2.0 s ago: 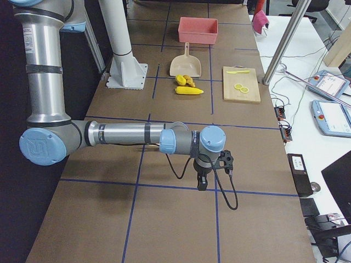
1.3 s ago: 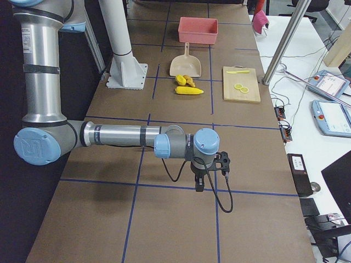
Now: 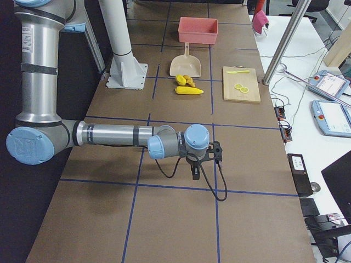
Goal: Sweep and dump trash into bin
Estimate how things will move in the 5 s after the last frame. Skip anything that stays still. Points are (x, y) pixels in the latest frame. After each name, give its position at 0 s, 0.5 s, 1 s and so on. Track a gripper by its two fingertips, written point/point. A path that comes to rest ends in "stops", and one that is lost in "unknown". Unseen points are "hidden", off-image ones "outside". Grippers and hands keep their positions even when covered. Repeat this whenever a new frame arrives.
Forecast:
beige hand brush with black bristles: hidden hidden hidden (178, 146) (178, 146) (179, 143) (180, 139) (181, 135) (182, 131) (182, 128) (183, 122)
robot's left gripper: outside/(197, 3) (200, 17)/(194, 19) (199, 35)/(190, 37) (193, 44)/(183, 46) (192, 45)/(182, 47) (192, 46)/(182, 47) (192, 46)/(182, 47) (190, 49)/(180, 48) (190, 51)/(180, 51) (189, 54)/(179, 54) (186, 55)/(183, 55)
robot's right gripper: (193, 156)/(195, 174) (187, 145)/(189, 161) (176, 138)/(177, 154) (171, 136)/(170, 151) (165, 137)/(164, 151) (160, 143)/(160, 153) (161, 144)/(161, 148) (164, 134)/(164, 138) (164, 131)/(164, 135) (164, 129)/(165, 133) (165, 123)/(166, 127)

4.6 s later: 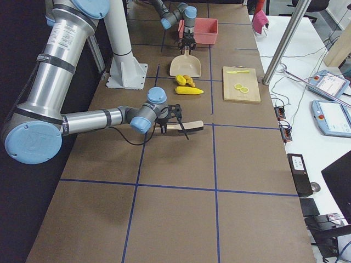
beige hand brush with black bristles: (183, 127) (183, 120) (182, 113) (180, 101) (178, 92) (177, 86) (177, 82) (178, 80) (179, 79) (181, 79) (185, 79)
beige dustpan: (185, 64) (187, 63) (188, 63) (188, 63) (188, 64) (186, 69) (186, 73) (187, 76) (189, 78) (193, 78) (196, 75)
yellow toy corn cob: (189, 91) (189, 91) (189, 91) (190, 91) (190, 89) (191, 85) (192, 81) (193, 76) (194, 75) (197, 78) (199, 74)
yellow toy potato: (180, 80) (180, 80) (181, 80) (182, 80) (182, 79) (182, 75) (183, 73) (183, 73) (185, 74) (188, 74) (190, 73)
tan toy ginger root: (190, 81) (190, 81) (190, 81) (190, 81) (191, 81) (194, 78) (194, 76) (195, 77) (199, 79) (203, 79) (206, 76)
robot's left gripper: (188, 55)/(180, 54) (187, 54)/(183, 54) (187, 54)/(184, 54) (188, 54)/(184, 54) (187, 55)/(184, 55) (186, 58)/(182, 58) (185, 63)/(181, 64) (184, 67)/(181, 67) (186, 68)/(182, 68) stops
robot's right gripper: (165, 128)/(165, 132) (166, 121)/(166, 125) (167, 111)/(167, 115) (163, 97)/(163, 101) (161, 88)/(160, 91) (160, 83)/(160, 87) (161, 78)/(161, 82) (161, 76)/(161, 79) (161, 75)/(161, 78) (161, 74)/(161, 78) (165, 73)/(164, 76)

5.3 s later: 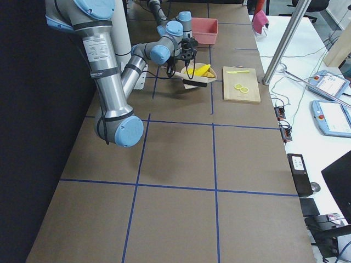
beige hand brush with black bristles: (189, 79) (189, 90) (190, 101) (190, 107) (190, 108) (190, 108) (191, 109) (191, 110) (191, 112) (191, 114) (191, 117)
beige dustpan: (198, 74) (205, 56) (211, 37) (214, 22) (213, 13) (212, 9) (212, 7) (211, 9) (206, 22) (201, 36) (195, 49)
yellow toy corn cob: (200, 72) (205, 54) (211, 37) (213, 23) (213, 15) (212, 12) (199, 22) (188, 30) (187, 30) stops
yellow toy potato: (190, 71) (197, 53) (203, 36) (207, 21) (207, 12) (207, 7) (203, 19) (200, 29) (197, 29) (195, 29) (194, 30)
tan toy ginger root: (207, 74) (214, 56) (220, 38) (223, 22) (222, 12) (218, 7) (206, 20) (197, 30) hidden hidden hidden
robot's left gripper: (189, 67)/(185, 68) (194, 55)/(191, 56) (201, 36)/(198, 36) (205, 18)/(202, 19) (207, 6)/(203, 7) outside/(207, 0) outside outside outside (209, 14)/(206, 15) (197, 38)/(193, 38)
robot's right gripper: (170, 72)/(169, 76) (172, 84)/(171, 88) (172, 98)/(171, 101) (171, 103)/(170, 106) (171, 103)/(170, 107) (171, 104)/(170, 108) (172, 105)/(171, 109) (172, 105)/(172, 109) (172, 106)/(172, 109) (174, 107)/(174, 110) (172, 113)/(172, 116)

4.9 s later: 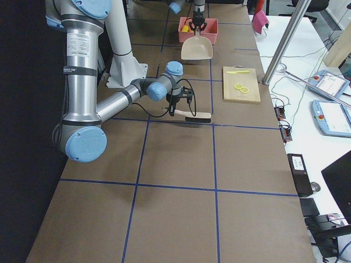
beige hand brush with black bristles: (191, 116) (187, 123) (185, 126) (185, 127) (186, 128) (185, 131) (182, 136) (180, 139) (180, 139) hidden hidden
beige dustpan: (197, 47) (185, 60) (182, 64) (185, 64) stops
robot's left gripper: (199, 35)/(195, 35) (187, 49)/(183, 49) (183, 54)/(180, 53) (187, 54)/(183, 54) (190, 53)/(183, 53) (194, 49)/(183, 49) (195, 47)/(184, 48) (195, 47)/(184, 48) (196, 44)/(185, 45) (204, 25)/(194, 27) (206, 6)/(200, 10)
robot's right gripper: (173, 111)/(173, 115) (168, 119)/(168, 122) (167, 122)/(166, 125) (166, 123)/(166, 126) (167, 123)/(166, 127) (165, 131)/(164, 135) (160, 137)/(159, 141) (161, 135)/(160, 142) (167, 129)/(164, 143) (175, 129)/(171, 145) (177, 140)/(174, 157)

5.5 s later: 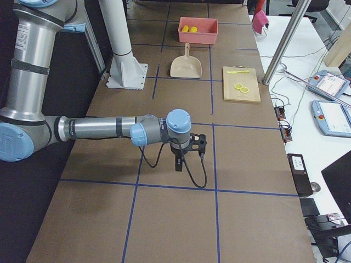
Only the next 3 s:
robot's left gripper: outside/(201, 4) (200, 2)/(199, 6) (198, 3)/(197, 6) (194, 1)/(193, 5) (192, 2)/(190, 5) stops
robot's right gripper: (181, 149)/(179, 167) (185, 158)/(185, 176) (185, 161)/(185, 180) (189, 162)/(189, 181) (193, 162)/(193, 180) stops

